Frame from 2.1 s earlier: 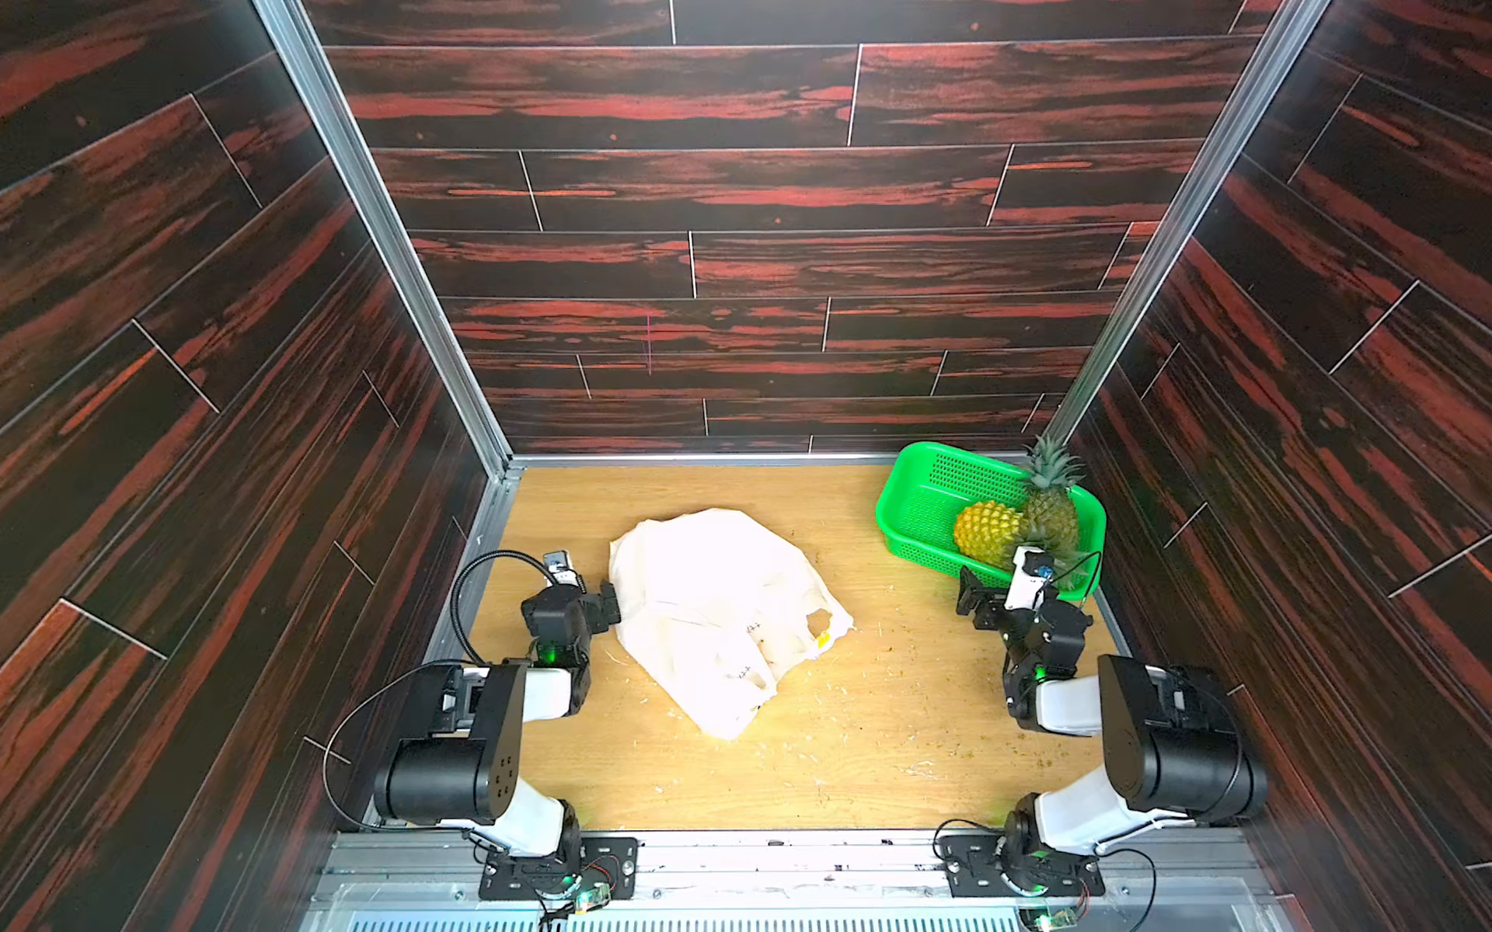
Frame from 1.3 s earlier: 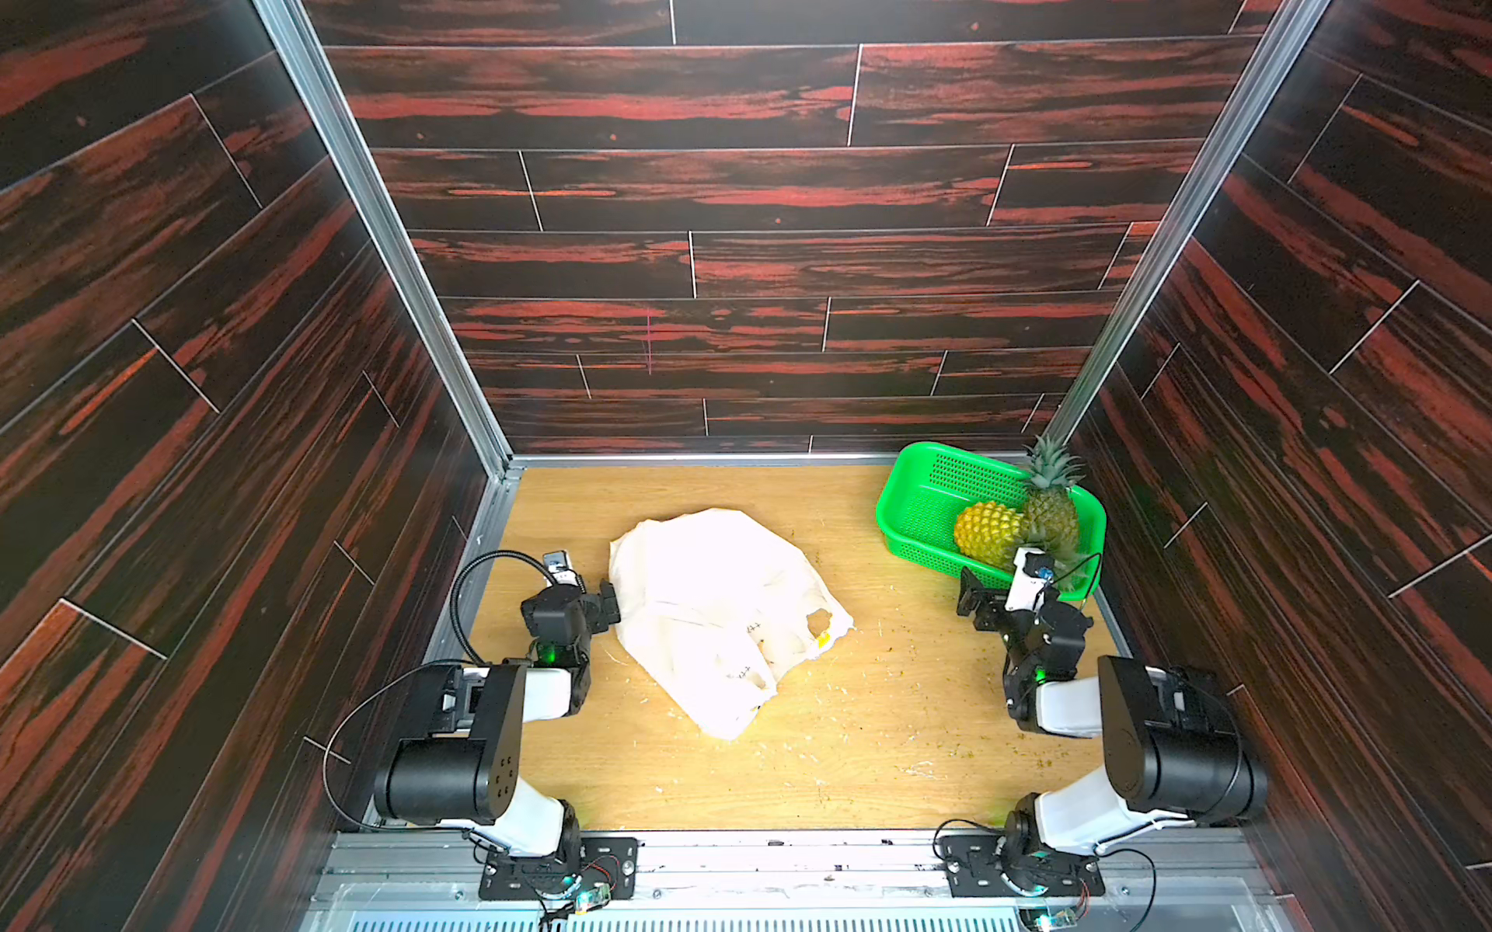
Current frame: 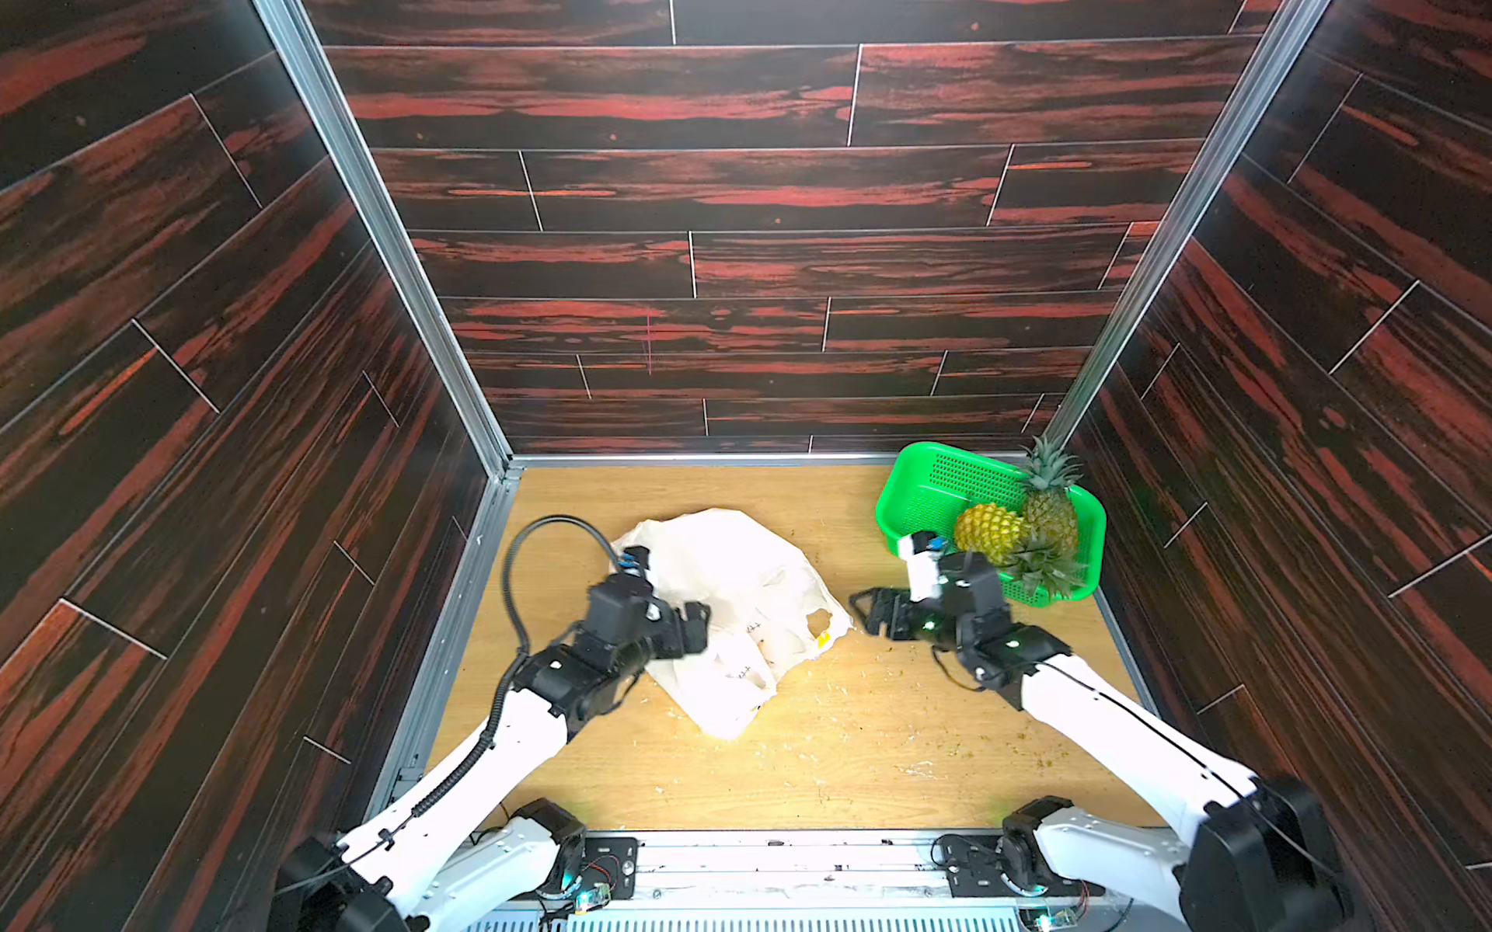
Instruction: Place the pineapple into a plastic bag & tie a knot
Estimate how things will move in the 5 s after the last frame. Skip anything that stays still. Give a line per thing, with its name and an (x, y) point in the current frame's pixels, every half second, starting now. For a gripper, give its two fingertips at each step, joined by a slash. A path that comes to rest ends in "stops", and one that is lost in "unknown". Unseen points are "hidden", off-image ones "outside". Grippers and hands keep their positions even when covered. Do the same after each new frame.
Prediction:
white plastic bag: (723, 610) (723, 610) (723, 610) (719, 610) (715, 608) (708, 606) (686, 596) (681, 593) (681, 595) (682, 601) (688, 610)
robot's left gripper: (652, 615)/(706, 611) (712, 648)/(767, 674) (737, 672)/(777, 714) (744, 676)/(757, 695) (739, 655)/(740, 655) (684, 650)/(684, 650) (647, 640)/(694, 643) (696, 655)/(750, 666) (706, 651)/(747, 668) (708, 657)/(709, 658) (675, 622)/(675, 622)
robot's right gripper: (850, 600)/(891, 601) (825, 620)/(853, 623) (820, 610)/(844, 616) (818, 611)/(843, 617) (827, 623)/(839, 626) (821, 613)/(825, 613) (772, 563)/(774, 563) (761, 565)/(764, 565) (762, 570)/(765, 570) (767, 574)/(769, 574) (795, 626)/(801, 626)

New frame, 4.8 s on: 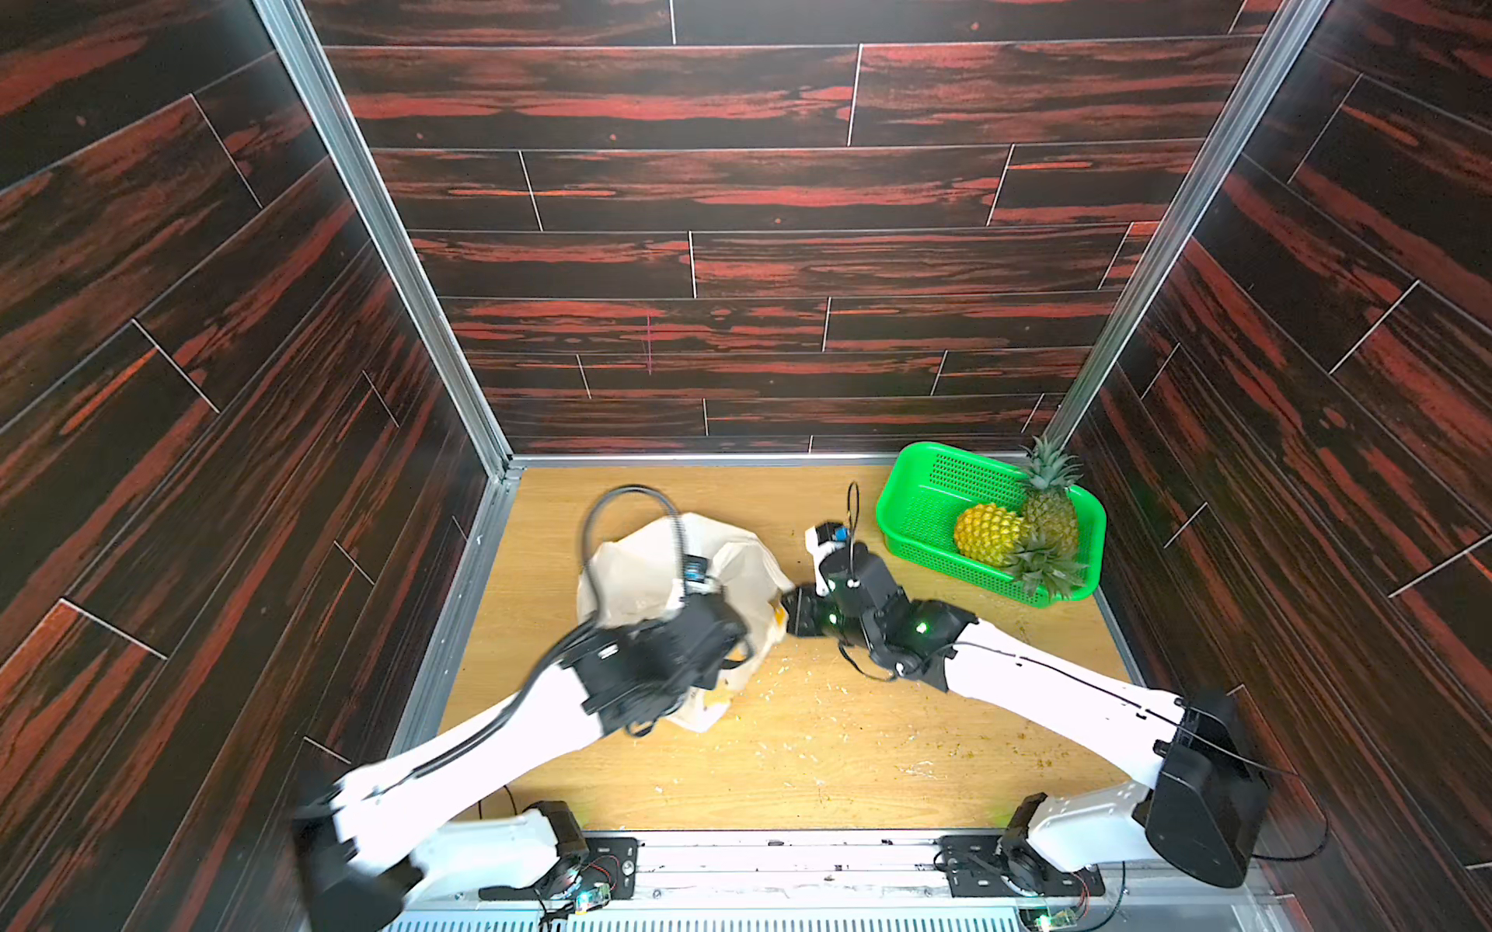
white plastic bag: (685, 608) (695, 615) (730, 634) (739, 638) (744, 641) (748, 636) (773, 634) (742, 636) (735, 638) (747, 634) (750, 627)
robot's left gripper: (690, 633)/(691, 633) (695, 625)/(695, 625) (721, 633)/(722, 633) (727, 637)/(727, 638) (734, 646)/(734, 646) (723, 640)/(724, 641) (700, 626)/(700, 627) (659, 633)/(704, 644) (652, 645)/(701, 660) (687, 643)/(688, 643) (704, 627)/(705, 627)
robot's right gripper: (782, 599)/(785, 599) (781, 602)/(827, 594) (803, 599)/(837, 567) (798, 626)/(824, 593) (770, 614)/(785, 574) (769, 576)/(769, 575) (793, 538)/(794, 537) (768, 566)/(769, 565) (759, 561)/(760, 560) (763, 588)/(781, 568) (812, 608)/(853, 587)

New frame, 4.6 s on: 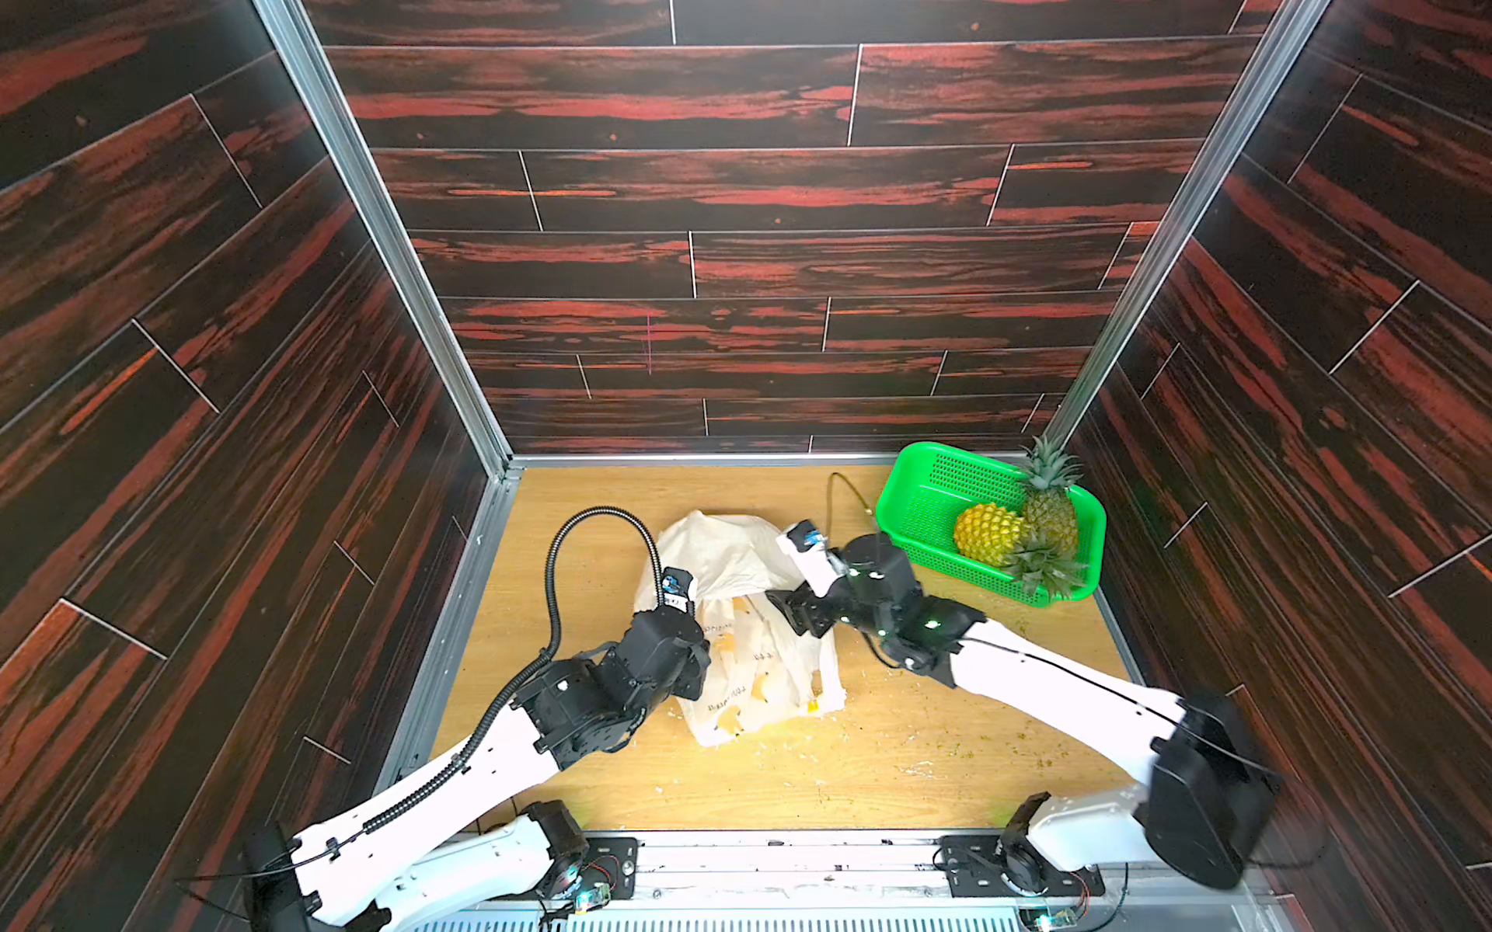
white plastic bag: (748, 631) (751, 626) (753, 621) (755, 612) (761, 609) stops
robot's left gripper: (690, 639)/(690, 639) (706, 625)/(707, 625) (709, 621)/(709, 621) (715, 630)/(715, 630) (723, 617)/(723, 617) stops
robot's right gripper: (767, 594)/(799, 564) (812, 639)/(852, 621) (837, 677)/(855, 674) (824, 632)/(866, 622) (960, 536)/(1024, 557) (1046, 546)/(1112, 576) (1043, 550)/(1090, 582) (1022, 546)/(1059, 575) (1025, 554)/(1040, 567) (1033, 556)/(1038, 560) (1038, 538)/(1043, 542)

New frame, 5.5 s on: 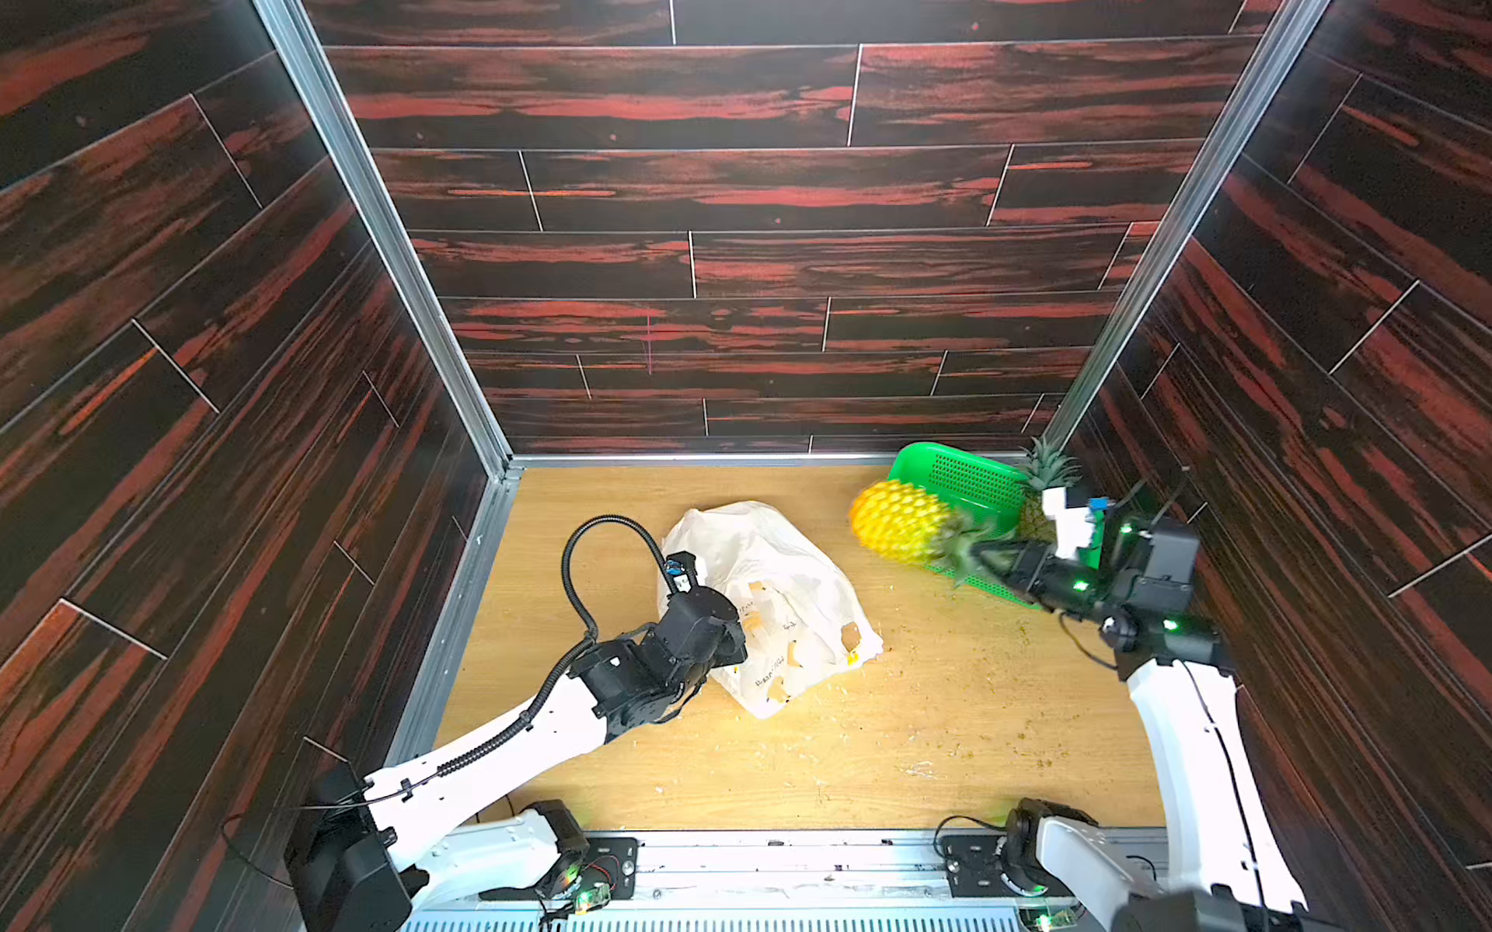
white plastic bag: (767, 606) (767, 606) (765, 605) (758, 605) (758, 600) (776, 578) (774, 583) (797, 599) (803, 602) stops
yellow pineapple: (921, 531) (850, 603) (803, 632) (773, 622) (765, 612) (779, 587) (787, 604) (803, 638) stops
robot's left gripper: (730, 620)/(730, 620) (729, 620)/(730, 620) (734, 622)/(735, 622) (744, 616)/(745, 616) (757, 578)/(758, 578) (773, 589)/(773, 589) (752, 612)/(752, 612) (762, 622)/(763, 622) (772, 624)/(772, 624) (779, 638)/(779, 638) (793, 653)/(793, 653)
robot's right gripper: (974, 548)/(977, 552) (915, 611)/(919, 613) (842, 637)/(847, 638) (813, 598)/(819, 599) (784, 624)/(791, 622) (804, 586)/(812, 585) (781, 596)/(824, 591) (859, 559)/(912, 557) (1009, 537)/(1071, 552) (1035, 443)/(1096, 447) (1027, 446)/(1083, 447)

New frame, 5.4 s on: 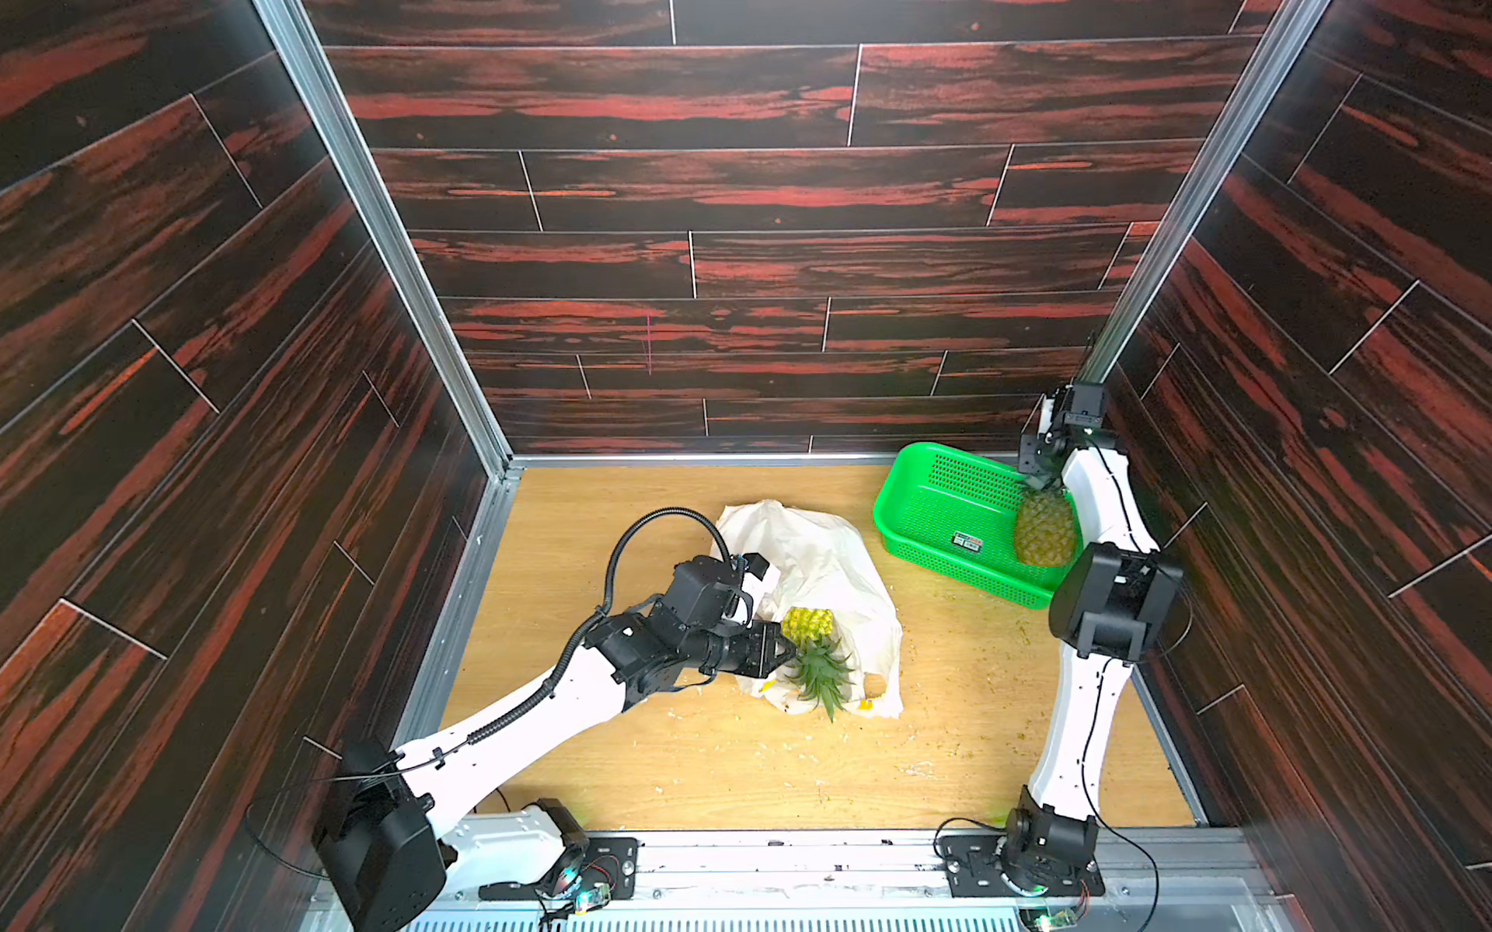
white plastic bag: (811, 603) (811, 603) (814, 603) (821, 599) (817, 599) (811, 596) (807, 596) (797, 597) (787, 598) (779, 599) (772, 601)
greenish-brown pineapple: (1044, 508) (1040, 501) (1033, 461) (967, 503) (872, 591) (824, 607) (807, 564) (789, 568) (772, 572) (755, 576) (751, 569)
robot's left gripper: (796, 652)/(796, 652) (795, 647)/(795, 647) (801, 626)/(801, 626) (812, 597)/(812, 597) (797, 616)/(797, 616) (796, 605)/(797, 604) (805, 576)/(806, 576) (780, 546)/(780, 546) (779, 517)/(779, 517) (795, 471)/(795, 471) (793, 476)/(793, 476)
robot's right gripper: (1032, 457)/(1060, 458) (1048, 447)/(1052, 447) (1072, 397)/(1077, 399) (1009, 438)/(1013, 439) (883, 538)/(886, 538) (843, 553)/(846, 552) (823, 517)/(826, 517) (824, 502)/(827, 501) (784, 543)/(788, 540) (779, 568)/(786, 560) (743, 591)/(776, 538)

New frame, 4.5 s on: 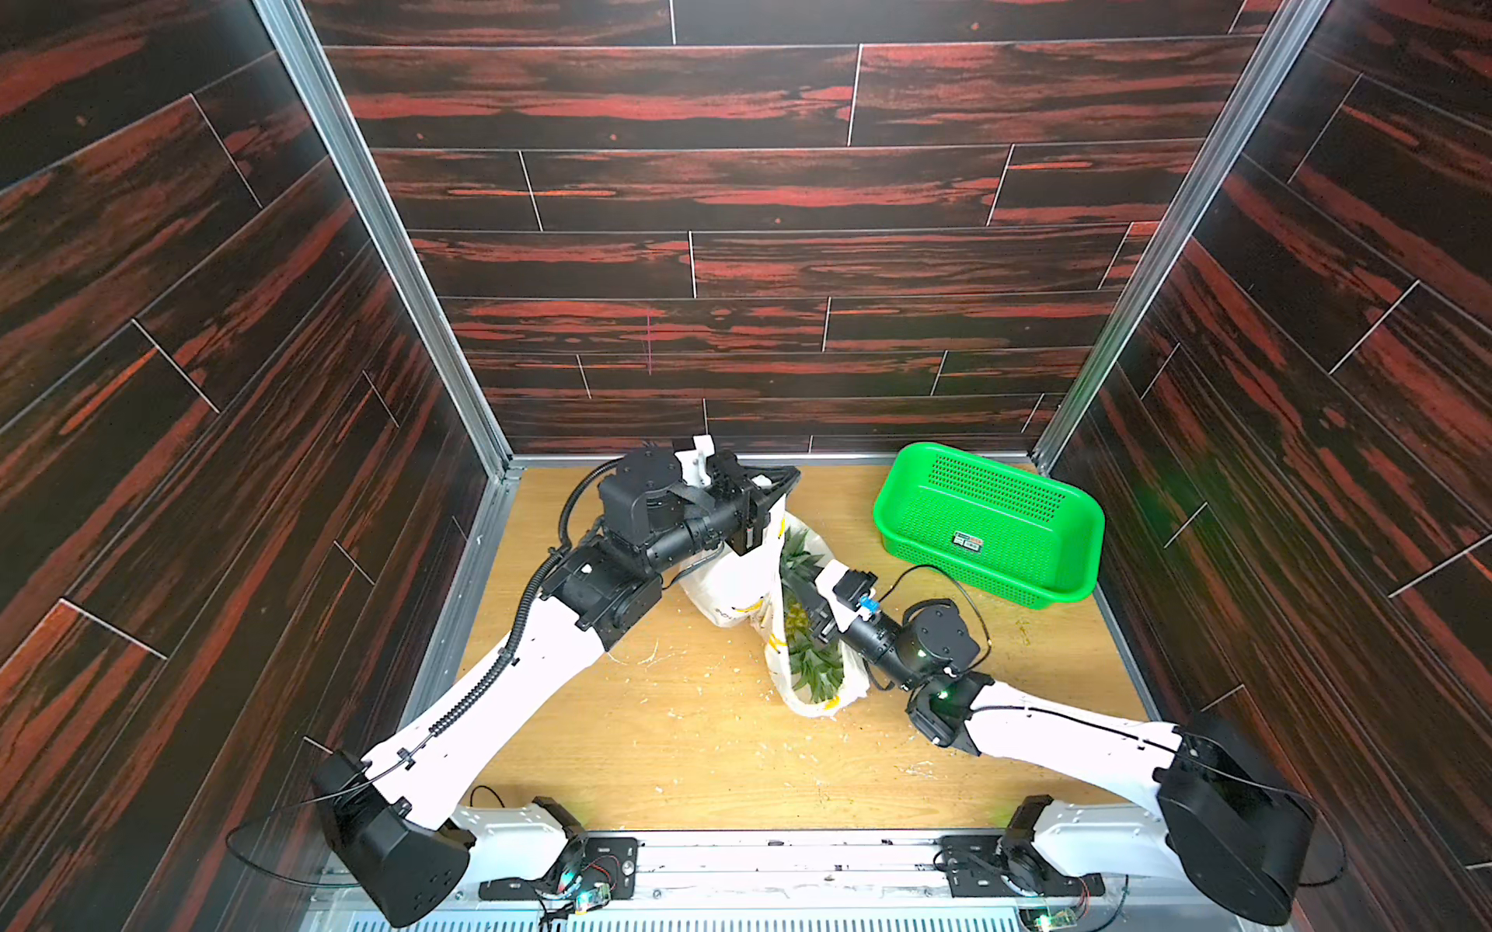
white plastic bag: (779, 599) (772, 601) (772, 606) (771, 606) (769, 606) (764, 603) (746, 592) (767, 604) (769, 595) (756, 607) (742, 602)
yellow pineapple: (807, 634) (788, 636) (802, 638) (802, 638) (801, 638) (793, 632) (758, 613) (754, 629) (762, 616) (756, 624) (760, 611)
greenish-brown pineapple: (755, 576) (751, 569) (746, 578) (746, 578) (746, 578) (737, 583) (702, 608) (722, 626) (720, 625) (703, 629) (695, 614)
robot's left gripper: (795, 471)/(795, 471) (793, 476)/(793, 476) (788, 472)/(788, 472) (787, 471)/(787, 470) (785, 469)/(785, 469) (782, 473)/(782, 473) (731, 507)/(731, 507) (742, 527)/(743, 527) (755, 509)/(755, 509) (729, 553)/(756, 558) (634, 550)/(681, 574)
robot's right gripper: (779, 568)/(786, 560) (743, 591)/(776, 538) (775, 589)/(809, 541) (830, 660)/(884, 655) (819, 707)/(855, 708) (846, 684)/(847, 684) (867, 569)/(868, 569) (857, 468)/(858, 468) (872, 496)/(872, 496) (858, 532)/(859, 532) (841, 503)/(842, 503)

